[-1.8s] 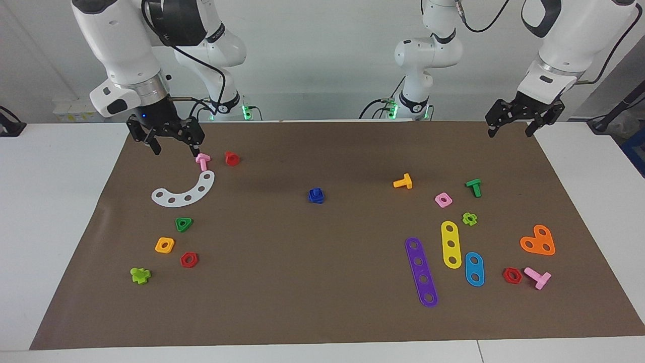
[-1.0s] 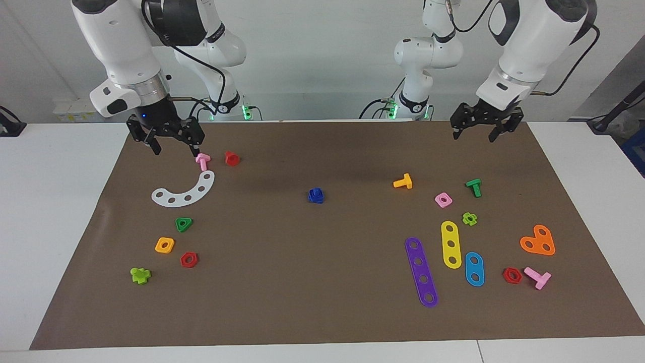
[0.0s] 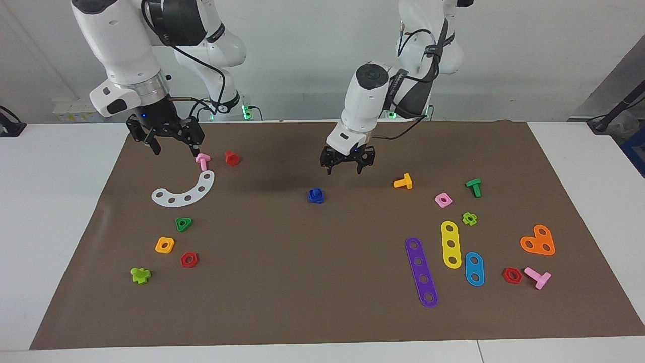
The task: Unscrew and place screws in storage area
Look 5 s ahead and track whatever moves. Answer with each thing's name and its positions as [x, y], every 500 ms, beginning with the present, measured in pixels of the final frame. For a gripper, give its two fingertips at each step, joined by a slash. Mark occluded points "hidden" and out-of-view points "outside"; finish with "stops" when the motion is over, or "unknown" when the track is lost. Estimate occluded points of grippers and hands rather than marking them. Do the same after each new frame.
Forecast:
blue square nut: [316, 194] [316, 194] [316, 194] [316, 194] [316, 194] [316, 194] [316, 191] [335, 196] [369, 206] [398, 208] [417, 209]
robot's left gripper: [327, 173]/[355, 172] [310, 191]/[335, 188] [307, 194]/[329, 191] [305, 192]/[324, 190] [306, 194]/[324, 192] [309, 195]/[321, 193] [308, 194]/[320, 192] [325, 194]/[338, 191] [383, 208]/[397, 206] [411, 209]/[423, 208] [409, 205]/[433, 204]

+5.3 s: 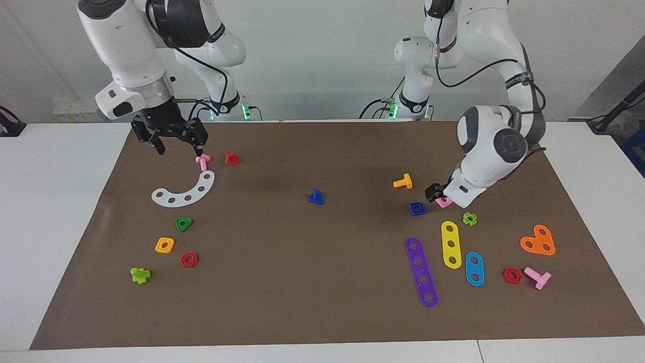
blue screw: [315, 198] [315, 198] [315, 198] [315, 198] [315, 198] [314, 198] [288, 210] [222, 237] [207, 238] stops
robot's left gripper: [430, 200]/[457, 199] [468, 159]/[497, 157] [479, 143]/[507, 141] [489, 133]/[520, 131] stops
robot's right gripper: [170, 153]/[204, 155] [244, 171]/[275, 174] [297, 192]/[323, 195] [306, 189]/[326, 190] [308, 191]/[325, 192] [313, 192]/[320, 193] [279, 207]/[285, 208] [212, 231]/[217, 232] [199, 232]/[204, 233] [196, 230]/[211, 233] [173, 207]/[204, 213]

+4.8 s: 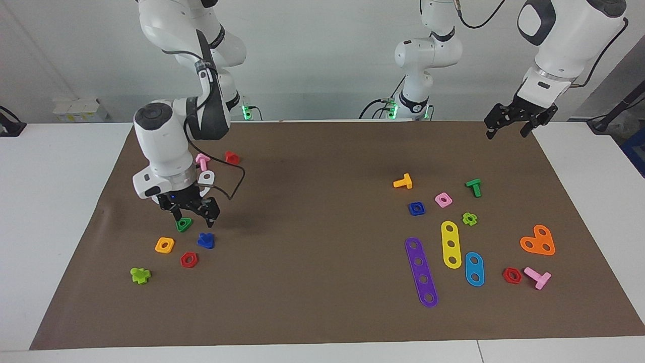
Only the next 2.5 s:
robot's right gripper: [181, 220]/[210, 226] [158, 165]/[192, 170] [138, 124]/[175, 129] [144, 121]/[181, 125] stops

